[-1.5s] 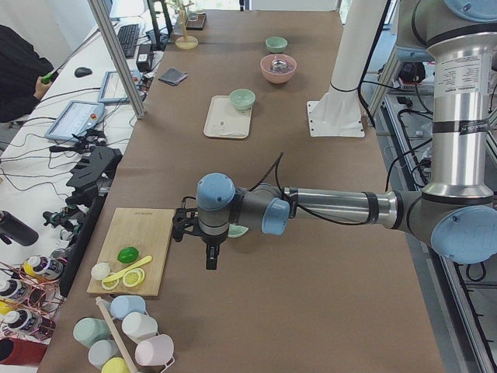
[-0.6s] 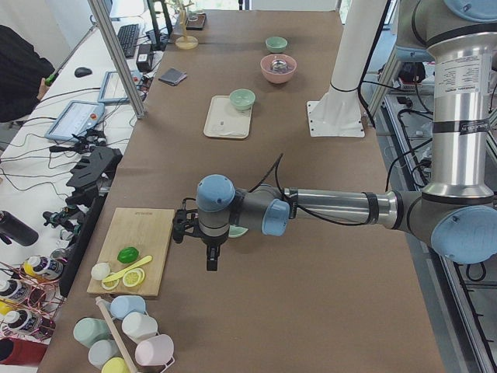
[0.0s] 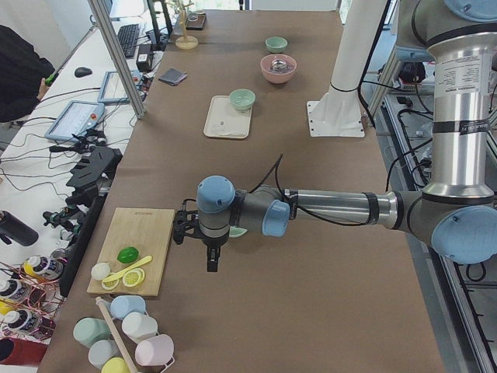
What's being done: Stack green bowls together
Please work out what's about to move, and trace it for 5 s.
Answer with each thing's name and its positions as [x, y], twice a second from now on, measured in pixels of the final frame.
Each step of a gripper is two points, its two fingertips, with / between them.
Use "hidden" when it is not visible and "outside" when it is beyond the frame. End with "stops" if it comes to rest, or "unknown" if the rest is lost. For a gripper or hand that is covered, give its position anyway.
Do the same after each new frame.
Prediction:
robot's left gripper: [213, 267]/[216, 239] [213, 267]/[215, 240] [213, 268]/[215, 240] [213, 267]/[215, 239] [212, 268]/[215, 240] [198, 256]/[202, 229] [196, 241]/[202, 216] [200, 240]/[206, 216] [209, 247]/[215, 224] [220, 242]/[226, 220] [224, 238]/[227, 227]
robot's right gripper: [242, 12]/[242, 7] [242, 12]/[242, 7] [242, 12]/[242, 7] [241, 12]/[242, 7] [241, 11]/[242, 6] [238, 9]/[238, 3] [236, 16]/[235, 10] [236, 18]/[235, 14] [236, 22]/[235, 18] stops

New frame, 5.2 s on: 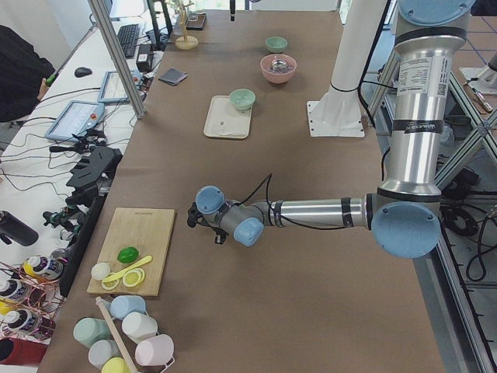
green bowl: hidden hidden [229, 187] [209, 153] hidden hidden hidden hidden hidden hidden hidden
green bowl: [276, 44] [276, 44] [276, 44] [276, 44] [276, 44] [276, 44] [277, 44] [277, 44] [277, 44] [271, 38] [262, 30]
robot's left gripper: [226, 235]/[227, 232] [231, 235]/[231, 234] [227, 213]/[227, 212] [207, 176]/[207, 175] [201, 145]/[201, 145] [211, 124]/[211, 123] [215, 113]/[215, 112] [216, 107]/[216, 107] stops
robot's right gripper: [233, 23]/[233, 19] [233, 23]/[233, 20] [233, 23]/[233, 20] [245, 29]/[244, 25] [260, 33]/[260, 29] [267, 34]/[267, 31] [271, 39]/[270, 35] [274, 42]/[273, 39] [276, 42]/[275, 41] [276, 40]/[276, 40] [268, 29]/[268, 29]

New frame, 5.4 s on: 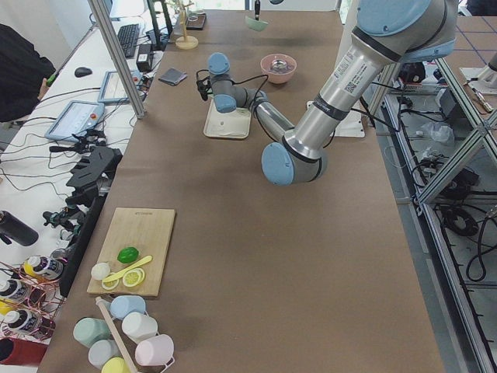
green bowl: hidden hidden hidden [237, 86] [239, 88] [241, 91] [242, 96] stops
green bowl: [256, 24] [251, 23] [246, 21] [242, 20] [242, 20] [242, 20] [240, 22] [232, 30] [224, 38] [224, 52] [233, 72]
robot's left gripper: [225, 101]/[224, 100] [241, 97]/[241, 96] [245, 98]/[244, 97] [241, 102]/[240, 101] [243, 102]/[242, 101] [244, 102]/[244, 101] [246, 109]/[243, 99] [244, 110]/[238, 94] [224, 114]/[219, 97] [214, 118]/[209, 100] [213, 120]/[207, 102]
robot's right gripper: [257, 24]/[257, 24] [247, 21]/[247, 21] [245, 21]/[245, 21] [245, 21]/[245, 21] [244, 21]/[245, 21] [245, 21]/[245, 21] [245, 21]/[245, 21] [236, 18]/[236, 18] [221, 24]/[221, 24] [232, 59]/[233, 59] [240, 75]/[240, 75]

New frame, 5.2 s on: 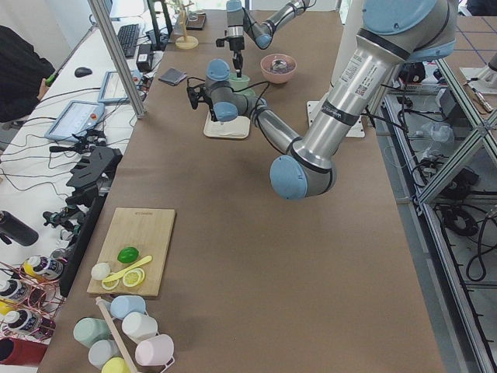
green bowl: [237, 82] [239, 85] [241, 87] [241, 88] [241, 87] [241, 87] [242, 89] stops
robot's left gripper: [213, 120]/[207, 103] [212, 122]/[207, 105] [212, 124]/[206, 107] [212, 126]/[206, 109] [212, 126]/[206, 109] [212, 127]/[206, 109] [212, 127]/[206, 110] [212, 128]/[206, 110] [211, 128]/[206, 110] [201, 132]/[197, 114] [180, 173]/[183, 154]
robot's right gripper: [239, 79]/[239, 79] [242, 83]/[242, 83] [245, 86]/[245, 86] [243, 83]/[243, 83] [243, 82]/[243, 82] [244, 84]/[244, 84] [245, 85]/[246, 85] [245, 86]/[246, 86] [241, 82]/[245, 80] [219, 57]/[224, 56] [212, 34]/[214, 28]

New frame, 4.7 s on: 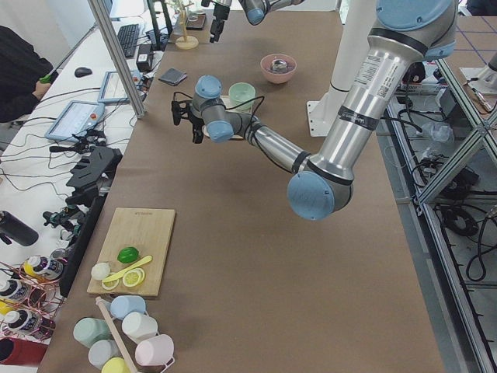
robot's left gripper: [194, 143]/[192, 123] [175, 190]/[182, 170] [179, 225]/[189, 205] [184, 240]/[193, 217] [187, 243]/[193, 218] [189, 248]/[195, 223] [190, 251]/[195, 226] [193, 256]/[197, 230] [194, 254]/[199, 228] [200, 260]/[204, 233] [202, 265]/[205, 238]
robot's right gripper: [212, 44]/[216, 43] [217, 31]/[217, 24] [233, 27]/[231, 18] [242, 19]/[239, 11] [241, 10]/[240, 4] stops

